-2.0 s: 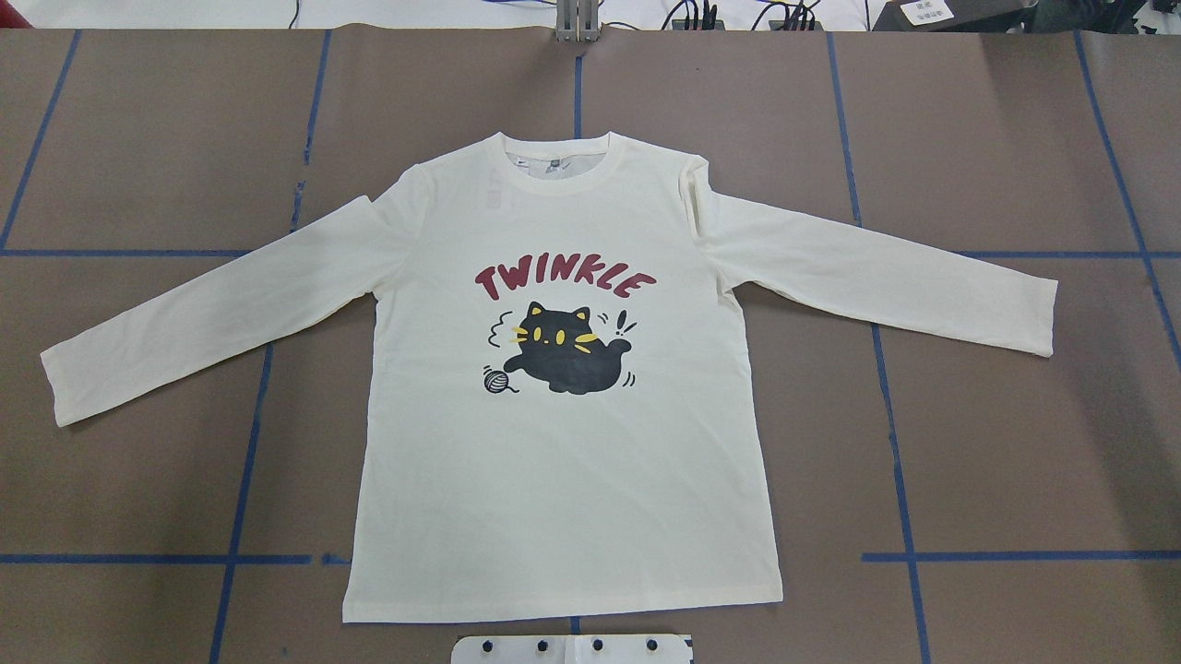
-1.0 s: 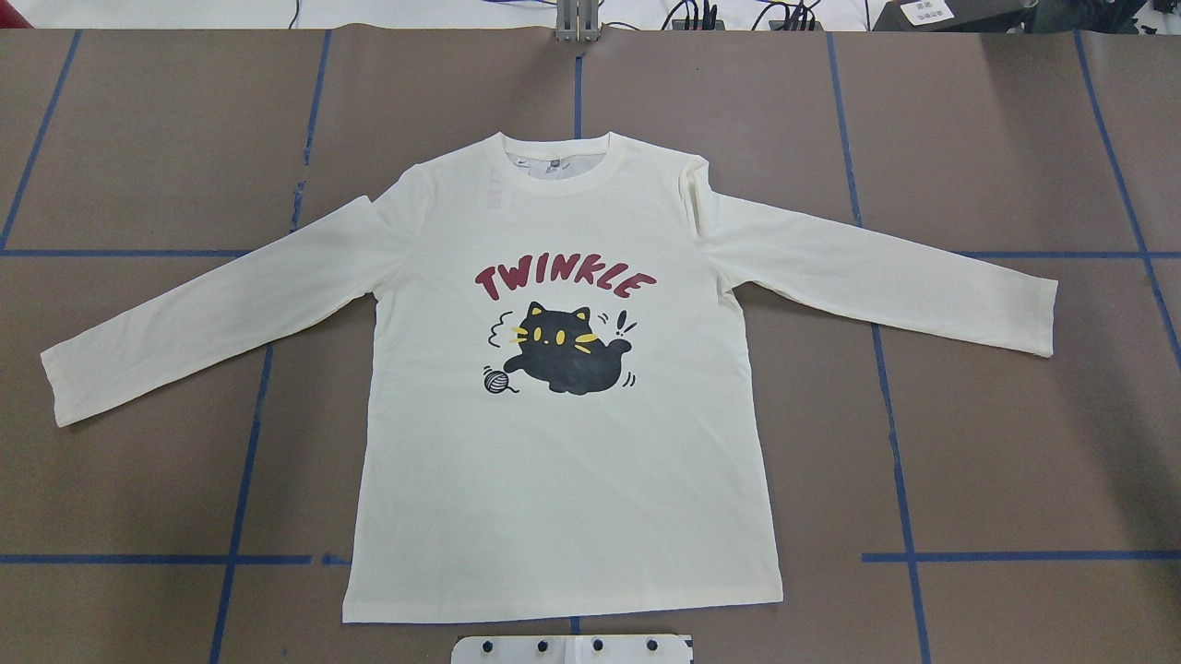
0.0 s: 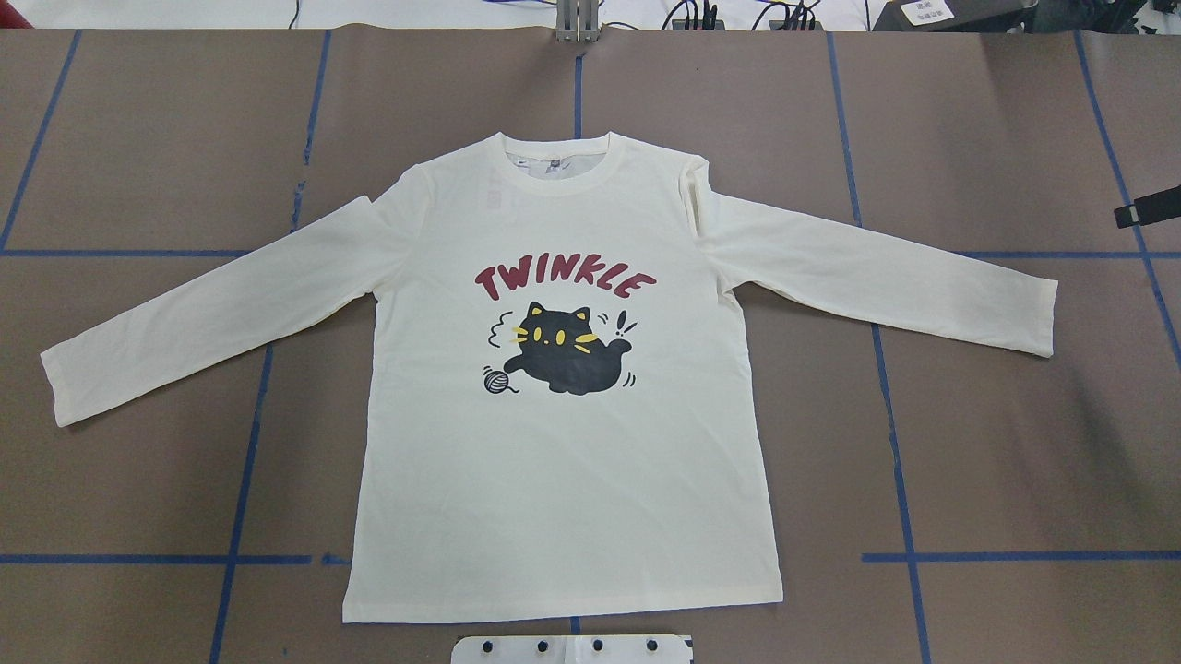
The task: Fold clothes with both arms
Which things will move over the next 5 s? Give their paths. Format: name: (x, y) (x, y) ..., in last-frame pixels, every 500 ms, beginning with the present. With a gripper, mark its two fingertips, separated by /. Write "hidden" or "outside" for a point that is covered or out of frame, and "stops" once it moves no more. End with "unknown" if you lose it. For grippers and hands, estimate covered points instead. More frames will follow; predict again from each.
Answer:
white long-sleeve cat shirt: (557, 365) (557, 365) (557, 365) (557, 365) (557, 365) (557, 364) (555, 363) (546, 362) (533, 365) (523, 365) (519, 368)
robot's right gripper: (1128, 218)/outside (1041, 244)/(1096, 241) (1035, 279)/(1082, 275) (1021, 291)/(1061, 286) (1025, 283)/(1032, 282) (1019, 260)/(1020, 260) (993, 206)/(995, 206) (820, 135)/(821, 135) (630, 87)/(631, 88) (524, 122)/(525, 123) (449, 150)/(450, 150)

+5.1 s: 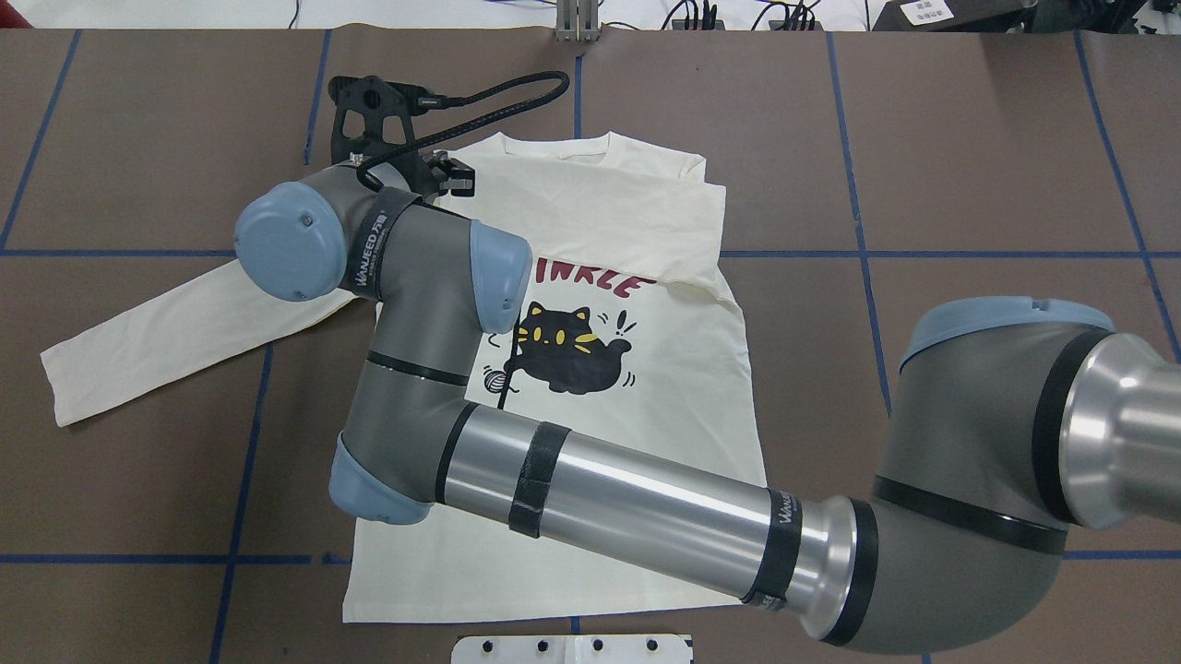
robot's left gripper: outside outside outside outside outside/(20, 202) outside/(52, 277) (29, 323)/(80, 362) (38, 359)/(87, 399) (43, 379)/(82, 414) (42, 388)/(80, 424) (54, 395)/(81, 422)
robot's right gripper: (439, 161)/(440, 161) (402, 184)/(405, 185) (362, 175)/(420, 183) (427, 104)/(504, 116) (653, 50)/(735, 46) (919, 75)/(990, 53) (1040, 113)/(1108, 85) (1049, 121)/(1117, 93) stops

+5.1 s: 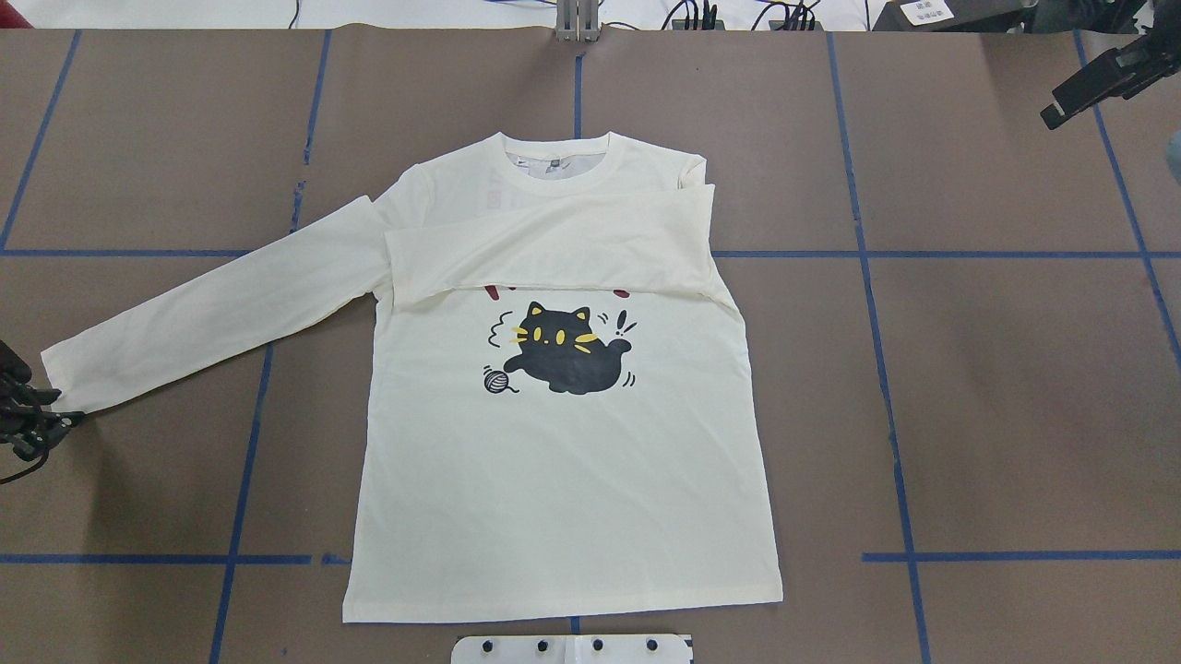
white long-sleeve cat shirt: (519, 373) (522, 372) (532, 371) (543, 371) (557, 375) stops
robot's left gripper: (61, 400)/(78, 416) (77, 391)/(78, 392) (145, 266)/(146, 267) (301, 143)/(302, 144) (484, 109)/(486, 109) (608, 196)/(609, 196) (659, 250)/(660, 251) (677, 253)/(696, 257) (631, 241)/(700, 258) (490, 200)/(559, 228) (351, 152)/(415, 192)
robot's right gripper: (1049, 121)/(1118, 93) (1058, 133)/(1127, 106) (1116, 166)/outside outside outside outside outside outside (1179, 196)/outside (1021, 151)/(1088, 129) (805, 165)/(875, 141)

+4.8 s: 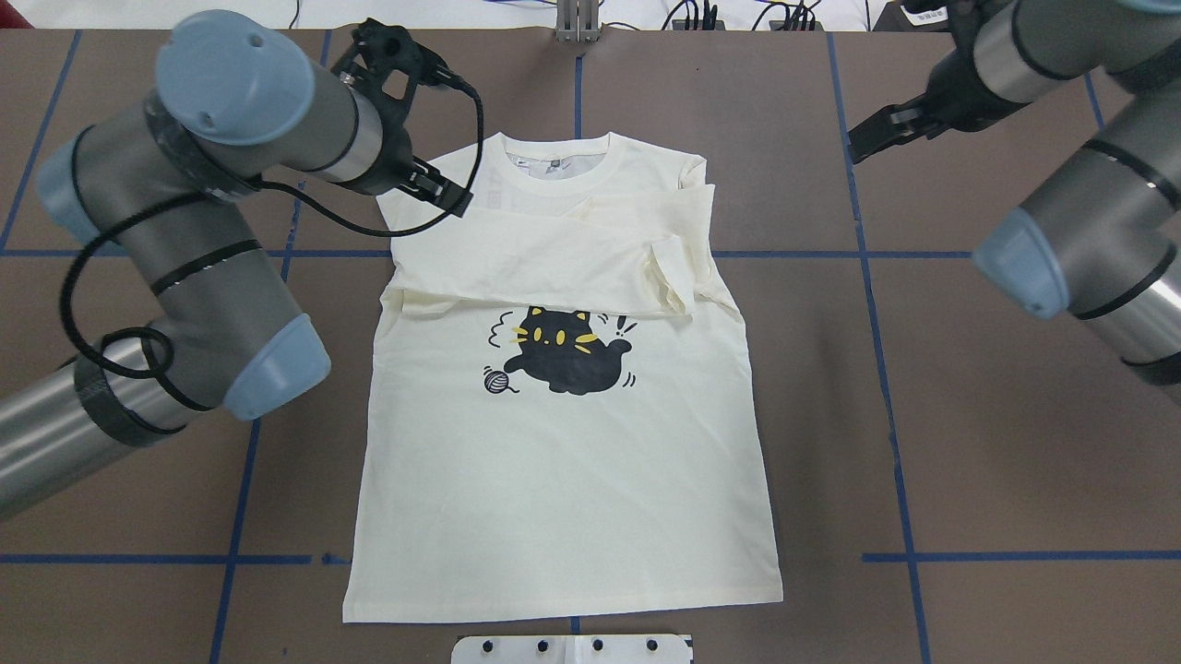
robot's left gripper: (396, 165)/(461, 202) (292, 145)/(357, 184) (238, 152)/(298, 193) (232, 156)/(290, 196) (232, 157)/(291, 197) (232, 158)/(291, 198) (234, 159)/(293, 199) (236, 159)/(295, 198) (238, 157)/(298, 195) (239, 157)/(302, 190) (227, 218)/(296, 236)
robot's right gripper: (865, 154)/(933, 131) (736, 190)/(805, 166) (660, 223)/(723, 200) (631, 232)/(678, 222) (633, 238)/(671, 232) (642, 244)/(669, 239) (673, 229)/(673, 229) (711, 224)/(711, 224) (703, 228)/(725, 219) (663, 219)/(729, 197) (685, 267)/(761, 271)

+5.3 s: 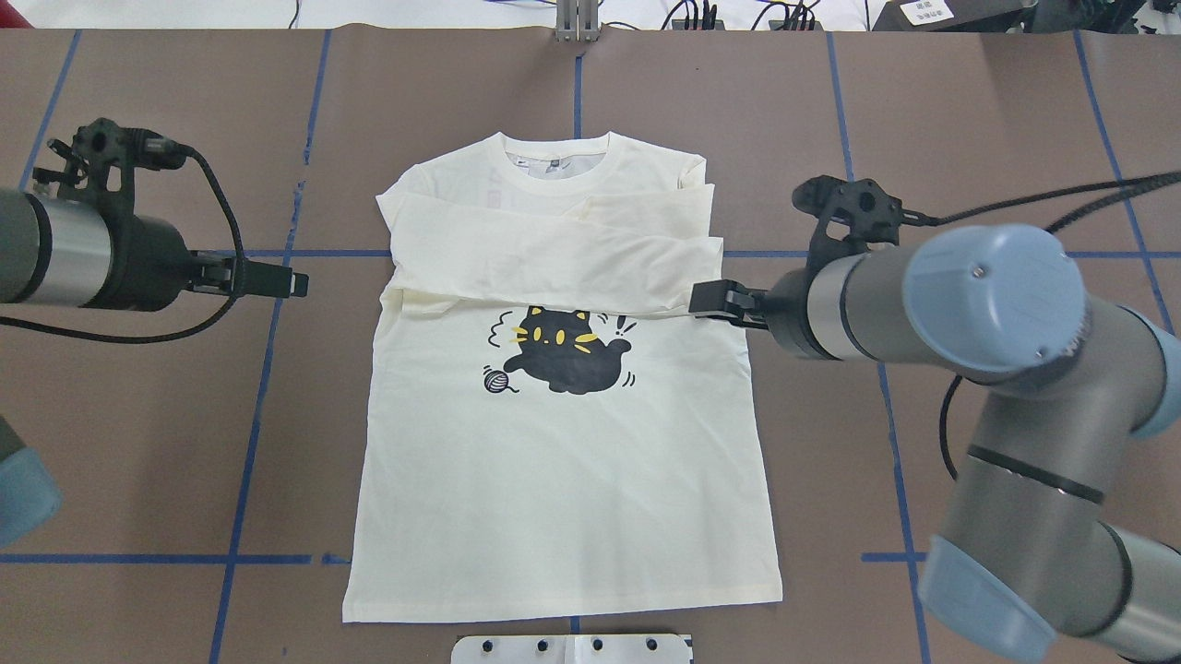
robot's left gripper: (239, 275)/(307, 285) (306, 400)/(369, 395) (340, 527)/(384, 514) (329, 597)/(373, 583) (332, 608)/(374, 596) (339, 612)/(376, 601) (350, 612)/(384, 603) (368, 606)/(370, 606) (371, 605)/(373, 604) (384, 604)/(386, 604) (387, 606)/(389, 605)
robot's right gripper: (701, 308)/(777, 326) (735, 429)/(804, 458) (735, 483)/(800, 518) (733, 488)/(800, 523) (732, 488)/(799, 524) (729, 493)/(796, 528) (729, 494)/(795, 529) (728, 494)/(795, 530) (728, 508)/(795, 543) (748, 556)/(814, 586) (754, 573)/(816, 596)

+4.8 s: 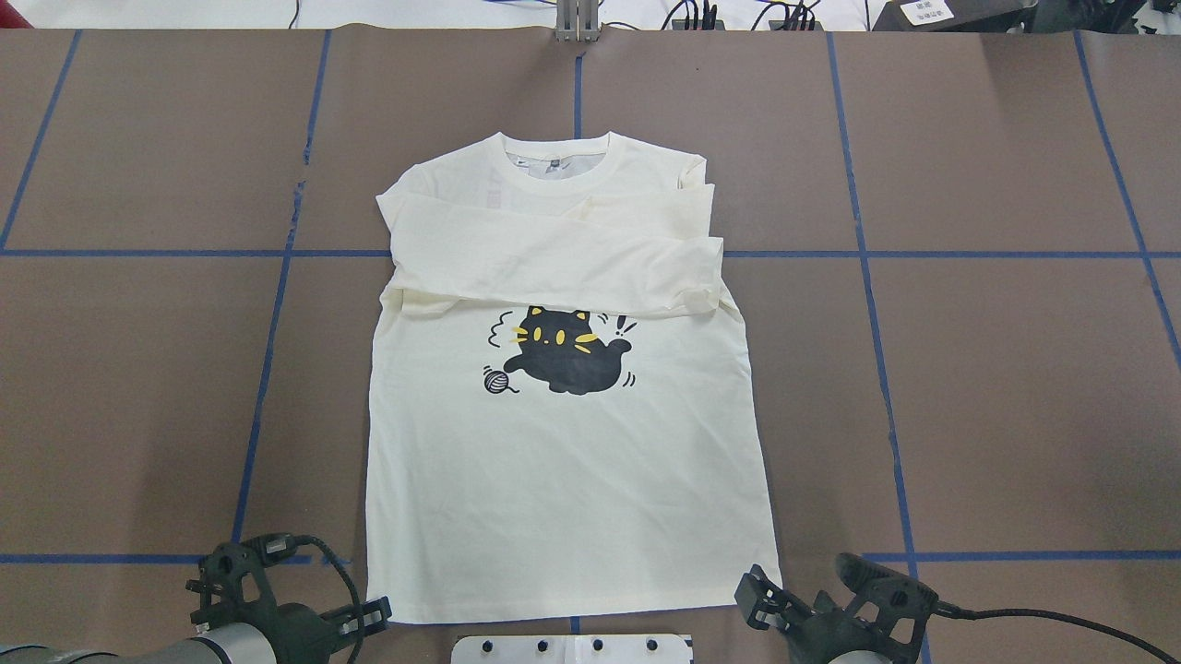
white long-sleeve cat shirt: (563, 382) (565, 382) (565, 382) (565, 382) (565, 382) (565, 382) (565, 382) (565, 382) (565, 383) (566, 399) (567, 415)
robot's left gripper: (386, 605)/(388, 605) (389, 606)/(391, 605) (390, 607)/(392, 606) (390, 607)/(392, 607) (390, 608)/(392, 607) (391, 610)/(394, 609) (393, 610)/(394, 609) (393, 610)/(395, 609) (393, 610)/(395, 609) (394, 609)/(396, 608) (371, 626)/(373, 625)
robot's right gripper: (753, 572)/(817, 597) (755, 576)/(809, 596) (753, 578)/(798, 592) (761, 574)/(806, 584) (750, 575)/(793, 584) (755, 575)/(788, 582) (760, 573)/(784, 578) (760, 572)/(785, 577) (771, 574)/(774, 574) (773, 571)/(774, 571) (811, 583)/(813, 584)

